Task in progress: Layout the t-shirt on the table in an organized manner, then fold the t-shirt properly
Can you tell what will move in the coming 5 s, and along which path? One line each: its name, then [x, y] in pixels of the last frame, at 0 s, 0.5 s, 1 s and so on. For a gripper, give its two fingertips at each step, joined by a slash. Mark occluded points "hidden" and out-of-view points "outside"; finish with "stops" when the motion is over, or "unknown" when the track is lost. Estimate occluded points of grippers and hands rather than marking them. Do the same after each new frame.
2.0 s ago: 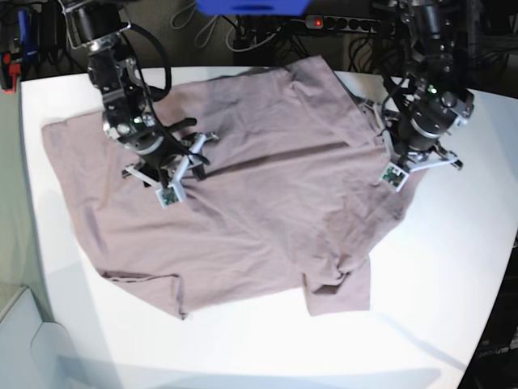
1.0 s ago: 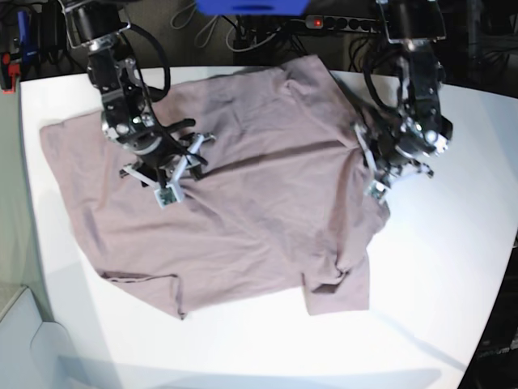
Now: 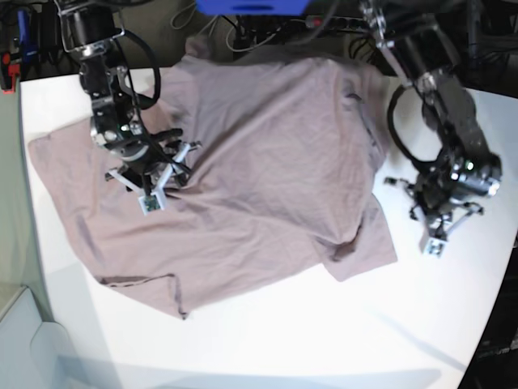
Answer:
mauve t-shirt: [223, 174] [223, 174] [226, 174] [225, 174] [225, 174] [227, 175] [230, 175] [230, 175] [241, 179] [268, 188] [280, 191]
robot's left gripper: [412, 213]/[412, 212] [355, 218]/[354, 218] [399, 255]/[399, 254] [405, 255]/[405, 255] [380, 212]/[380, 212] [390, 242]/[389, 242] [452, 265]/[452, 265] [354, 216]/[354, 216] [350, 166]/[350, 166] [387, 214]/[387, 214] [418, 276]/[418, 276]
robot's right gripper: [183, 181]/[163, 187] [183, 181]/[163, 187] [183, 181]/[163, 186] [182, 180]/[162, 186] [179, 181]/[160, 187] [177, 181]/[158, 186] [174, 179]/[154, 184] [173, 179]/[153, 185] [147, 215]/[125, 220] [134, 199]/[112, 202] [128, 194]/[106, 198]

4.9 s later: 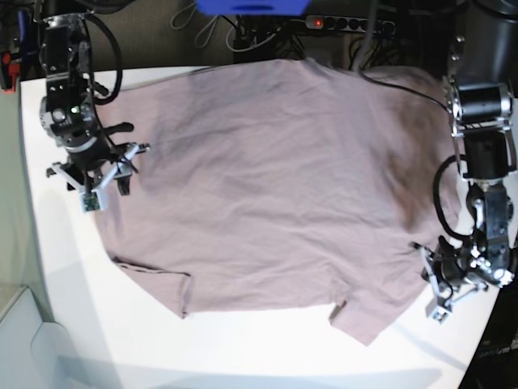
mauve t-shirt: [280, 191] [280, 191] [282, 198] [287, 214] [301, 217] [306, 217] [318, 217] [349, 206] [357, 203] stops
robot's left gripper: [424, 271]/[423, 271] [368, 171]/[368, 171] [360, 164]/[360, 163] [385, 234]/[385, 233] [414, 269]/[414, 268] [271, 199]/[270, 199] [282, 150]/[282, 150] [389, 144]/[389, 144] [399, 138]/[399, 138] [400, 136]/[400, 136] [406, 135]/[405, 135]
robot's right gripper: [128, 193]/[106, 197] [126, 209]/[105, 212] [127, 216]/[105, 220] [127, 191]/[106, 195] [136, 194]/[115, 197] [131, 208]/[110, 213] [111, 211]/[89, 214] [164, 223]/[142, 229] [257, 235]/[238, 246] [287, 255]/[286, 255] [221, 244]/[221, 244]

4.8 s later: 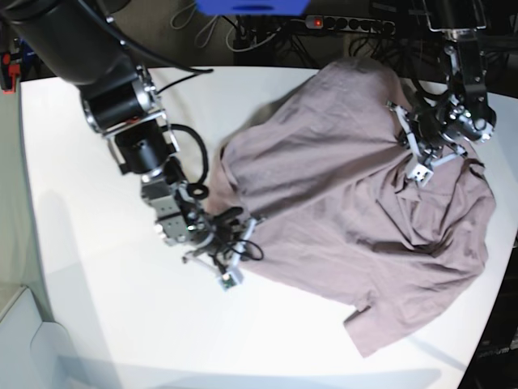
mauve t-shirt: [359, 203] [360, 195] [361, 188] [360, 188] [380, 200] [392, 203] [394, 203] [394, 203] [372, 204] [346, 203] [332, 203]
robot's left gripper: [400, 134]/[400, 134] [429, 150]/[428, 150] [442, 228]/[442, 228] [380, 105]/[380, 105] [441, 154]/[441, 154] [481, 213]/[481, 213] [446, 160]/[446, 160] [433, 132]/[433, 132] [396, 151]/[396, 151] [403, 174]/[403, 174] [460, 214]/[459, 214]
robot's right gripper: [249, 254]/[248, 255] [223, 169]/[222, 170] [249, 160]/[248, 161] [191, 230]/[191, 231] [217, 212]/[217, 212] [273, 221]/[273, 222] [326, 250]/[325, 250] [329, 202]/[329, 203] [262, 195]/[262, 195] [225, 138]/[224, 139] [241, 140]/[240, 141]

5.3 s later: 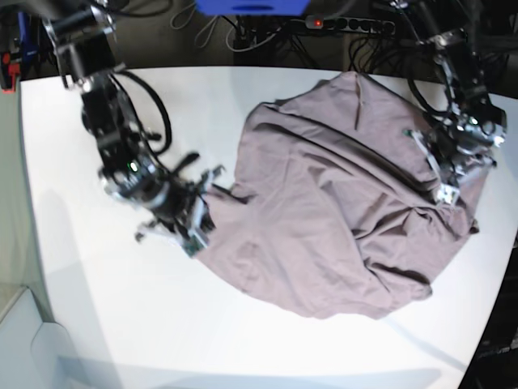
mauve t-shirt: [333, 203] [338, 202] [314, 204] [281, 200] [281, 199] [307, 206] [353, 194] [339, 193] [276, 186] [258, 183] [267, 174]
robot's left gripper: [430, 166]/[430, 166] [412, 139]/[412, 139] [408, 170]/[408, 170] [334, 165]/[333, 165] [355, 119]/[355, 118] [468, 134]/[467, 134] [468, 172]/[468, 172] [471, 167]/[471, 167] [387, 160]/[387, 159] [349, 155]/[349, 154] [395, 90]/[395, 90]
robot's right gripper: [212, 227]/[212, 227] [225, 248]/[224, 248] [118, 229]/[118, 229] [80, 170]/[79, 170] [89, 222]/[89, 222] [118, 219]/[117, 219] [206, 213]/[205, 214] [216, 219]/[216, 219] [96, 205]/[95, 205] [86, 209]/[85, 209] [109, 209]/[108, 210]

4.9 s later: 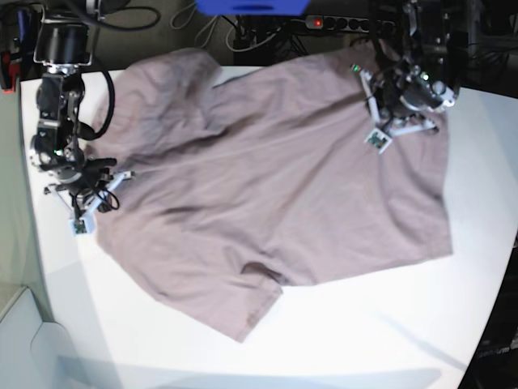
mauve t-shirt: [265, 174] [273, 171] [280, 168] [277, 174] [268, 188] [263, 196] [263, 197] [264, 203] stops
robot's left gripper: [375, 108]/[375, 108] [412, 98]/[412, 98] [433, 116]/[433, 116] [430, 160]/[430, 160] [403, 229]/[402, 229] [445, 224]/[445, 223] [432, 175]/[431, 175] [425, 206]/[424, 206] [436, 197]/[436, 197] [443, 199]/[443, 199] [509, 149]/[471, 146]
robot's right gripper: [110, 209]/[109, 209] [137, 209]/[136, 209] [148, 208]/[147, 208] [131, 224]/[131, 224] [108, 247]/[107, 247] [86, 255]/[86, 255] [149, 212]/[149, 212] [133, 240]/[133, 240] [110, 252]/[110, 252] [117, 208]/[116, 208] [120, 151]/[100, 156]

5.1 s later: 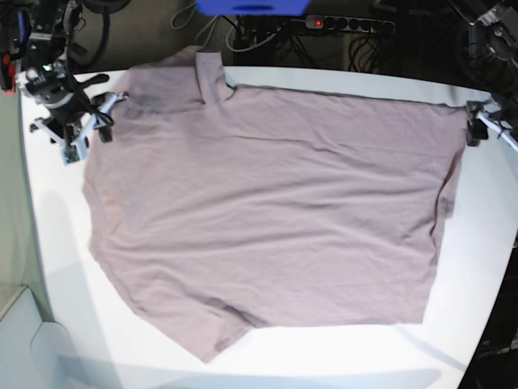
mauve t-shirt: [264, 203] [264, 203] [264, 203] [264, 203] [264, 203] [264, 203] [264, 203] [263, 203] [261, 211] [257, 235] [257, 239]
robot's left gripper: [507, 144]/[470, 142] [484, 109]/[452, 115] [476, 115]/[449, 121] [454, 121]/[453, 121] [453, 120]/[452, 120] [453, 120]/[452, 120] [453, 120]/[452, 120] [454, 118]/[453, 118] [467, 155]/[466, 155] [468, 194]/[467, 194] [461, 208]/[460, 208]
robot's right gripper: [112, 141]/[92, 147] [103, 123]/[84, 128] [104, 118]/[85, 124] [98, 103]/[79, 108] [126, 92]/[106, 97] [132, 82]/[113, 86] [158, 83]/[148, 86] [138, 94]/[136, 95] [119, 139]/[117, 140] [117, 182]/[115, 182] [121, 209]/[119, 210]

